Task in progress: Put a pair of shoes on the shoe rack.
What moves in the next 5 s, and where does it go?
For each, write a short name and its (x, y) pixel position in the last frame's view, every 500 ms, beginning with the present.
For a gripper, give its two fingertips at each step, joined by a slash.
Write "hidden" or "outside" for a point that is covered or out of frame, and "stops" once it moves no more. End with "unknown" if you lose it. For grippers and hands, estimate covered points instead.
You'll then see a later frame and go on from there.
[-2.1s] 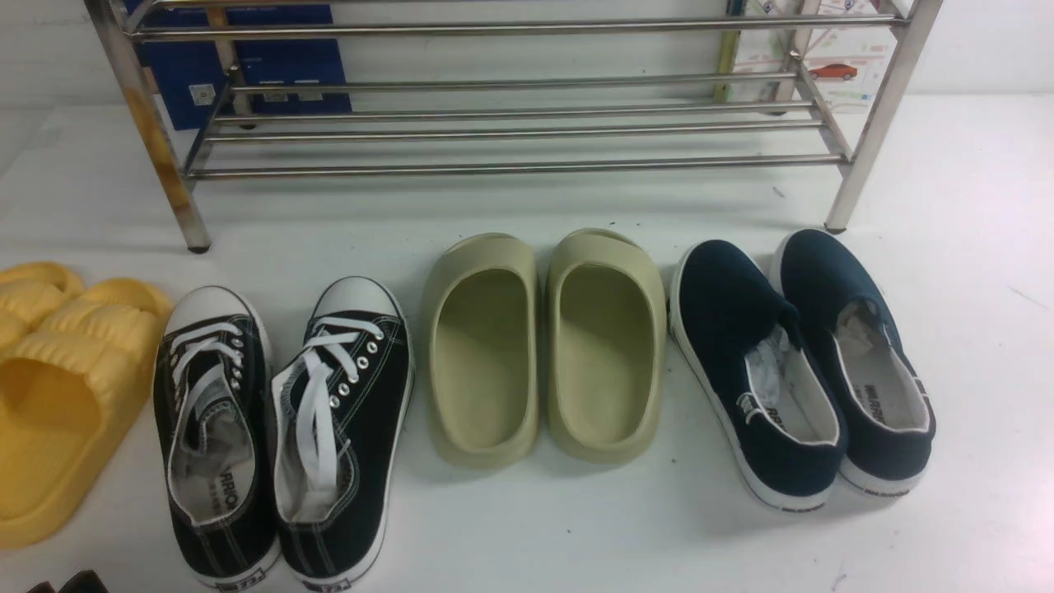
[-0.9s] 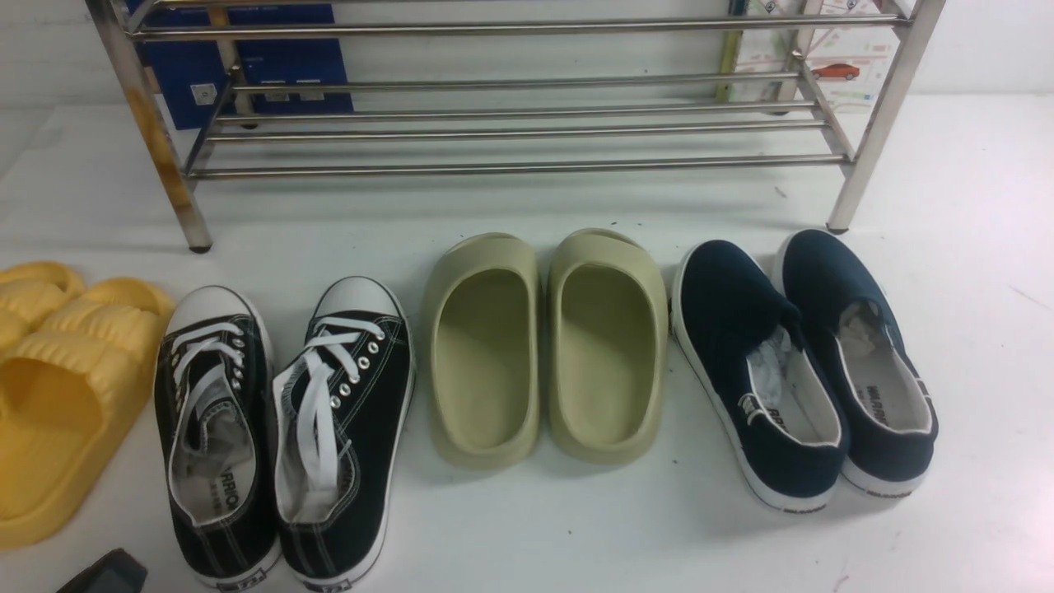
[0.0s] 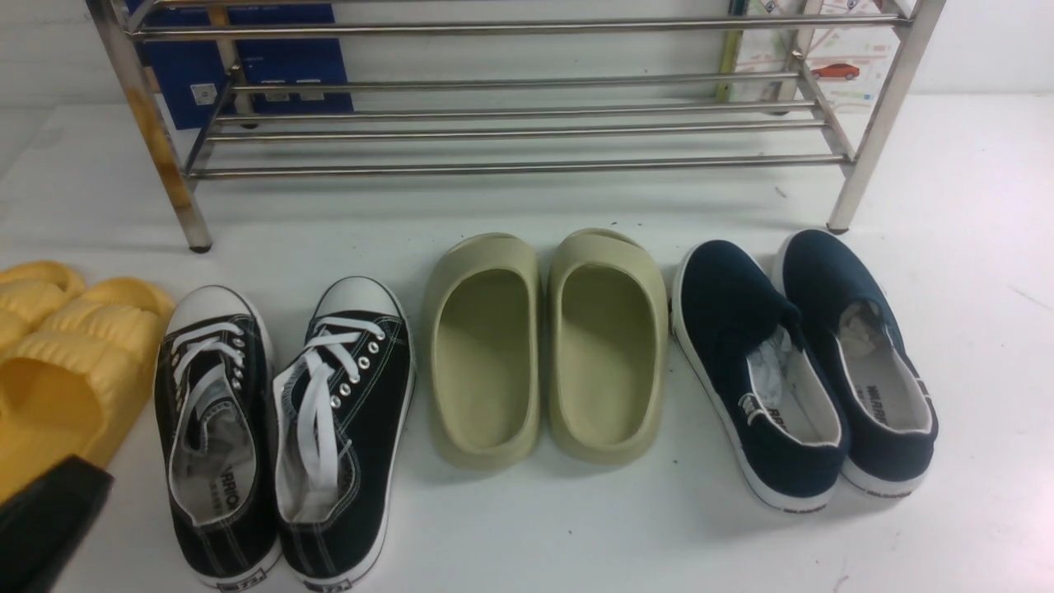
black lace-up sneaker: (219, 435) (219, 435) (219, 435) (219, 435) (214, 409) (200, 294) (228, 240) (256, 187) (276, 153) (285, 150) (290, 151)
robot's left gripper: (76, 492)/(80, 478) outside (74, 539)/(132, 525) (138, 506)/(199, 488) (167, 490)/(167, 490) (129, 309)/(130, 309) (163, 223)/(164, 223) (208, 176)/(208, 176) (221, 167)/(221, 167) (242, 152)/(254, 147) (204, 122)/(250, 107)

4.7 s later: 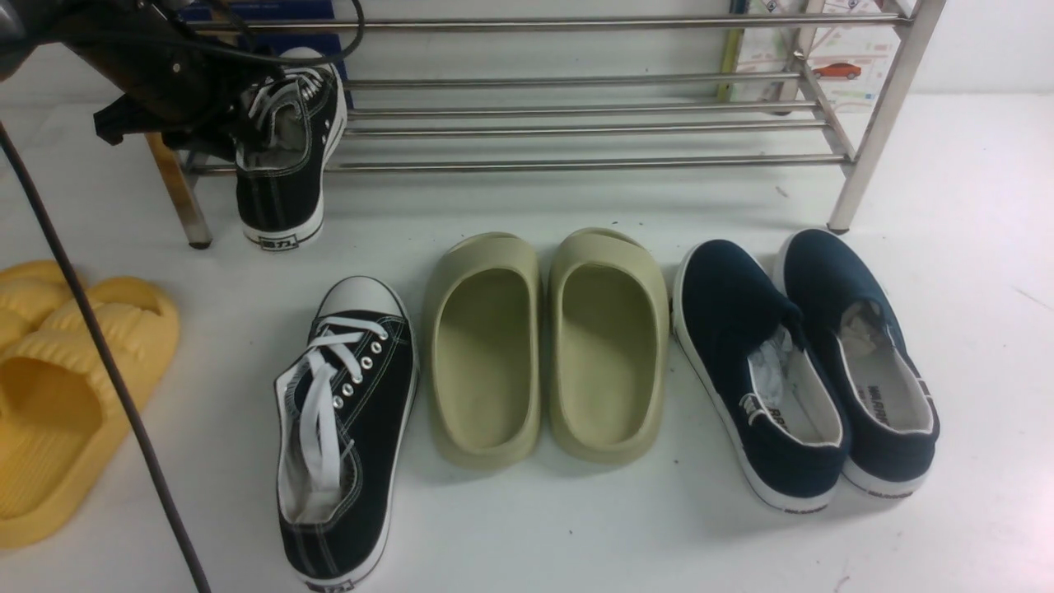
black lace-up sneaker: (290, 150) (290, 151) (290, 152) (291, 146) (289, 135) (280, 131) (270, 126) stops
robot's left gripper: (238, 152)/(260, 143) (158, 118)/(201, 109) (203, 218)/(203, 218) (290, 259)/(290, 259) (282, 184)/(282, 184) (269, 195)/(269, 195) (274, 170)/(275, 170) (199, 111)/(219, 110) (72, 65)/(101, 63) (180, 415)/(207, 418) (259, 454)/(294, 456)

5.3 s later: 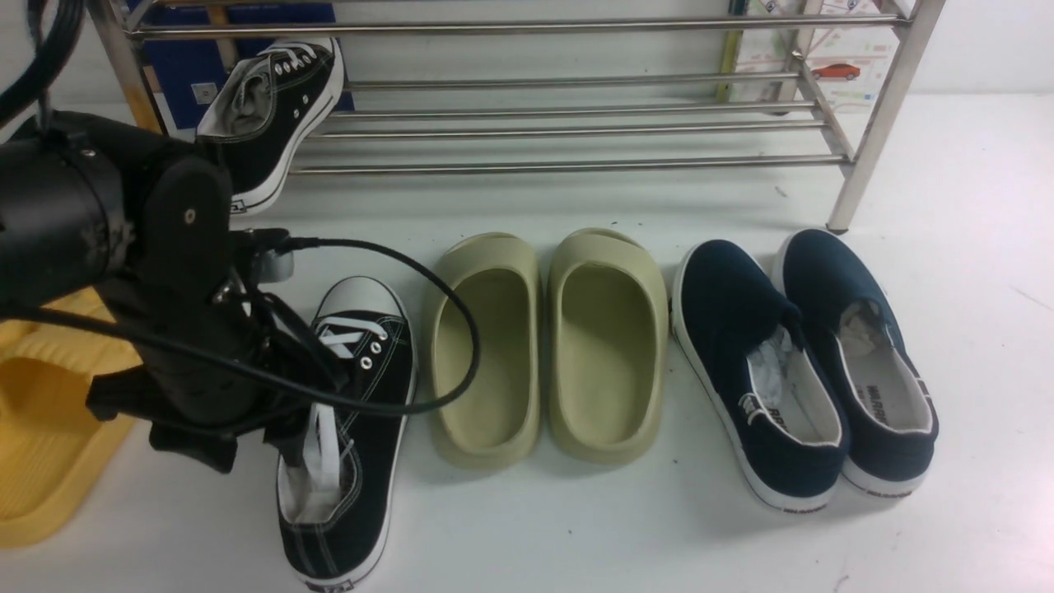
black lace-up sneaker: (344, 432) (344, 432) (336, 333) (334, 229) (347, 181) (362, 148) (357, 127) (352, 138) stops
robot's left gripper: (237, 456)/(297, 452) (281, 491)/(299, 491) (259, 375)/(259, 375) (276, 243)/(276, 243) (325, 173)/(325, 173) (320, 162)/(320, 162) (318, 139)/(321, 138) (290, 124)/(331, 113) (233, 34)/(247, 32) (226, 177)/(227, 177) (310, 264)/(310, 264)

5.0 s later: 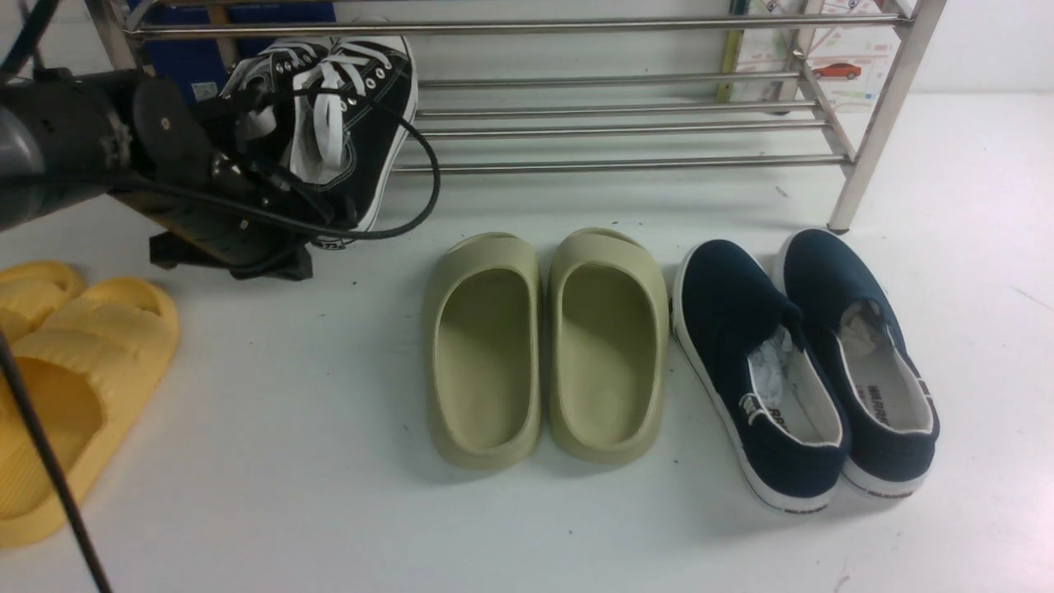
black lace-up sneaker: (352, 138) (364, 108) (369, 99) (369, 109) stops
robot's left gripper: (307, 267)/(308, 267) (333, 199)/(333, 199) (340, 149)/(340, 149) (306, 92)/(306, 92) (160, 96)/(160, 96) (200, 206)/(200, 206) (225, 195)/(226, 195) (246, 183)/(246, 183) (237, 140)/(237, 140) (216, 135)/(216, 135) (116, 95)/(116, 95)

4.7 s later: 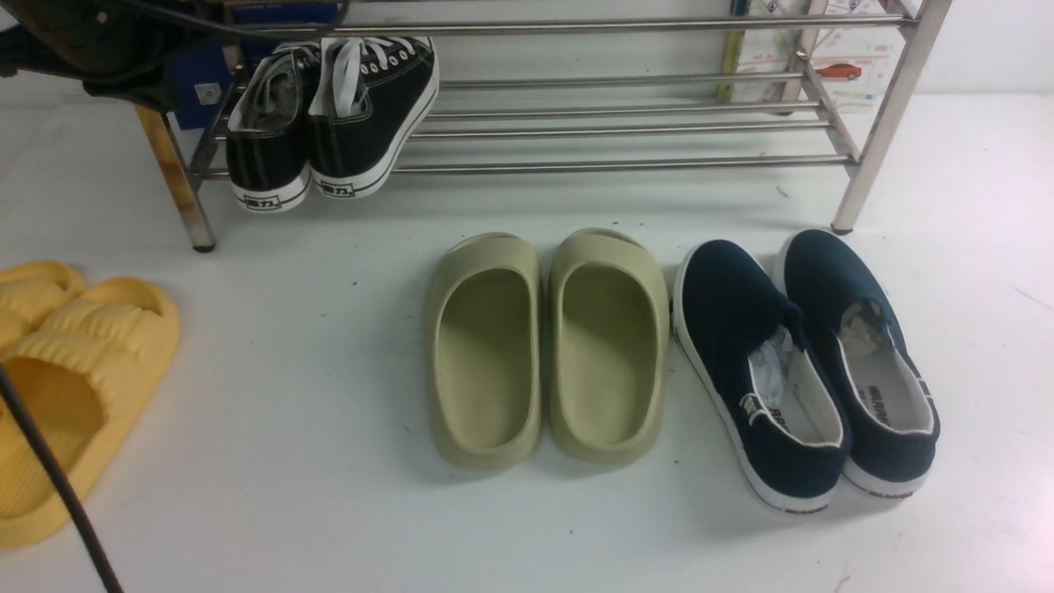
robot's left gripper: (171, 97)/(171, 97) (28, 126)/(30, 126) outside outside (20, 392)/(20, 392) (35, 553)/(36, 553) outside outside stops

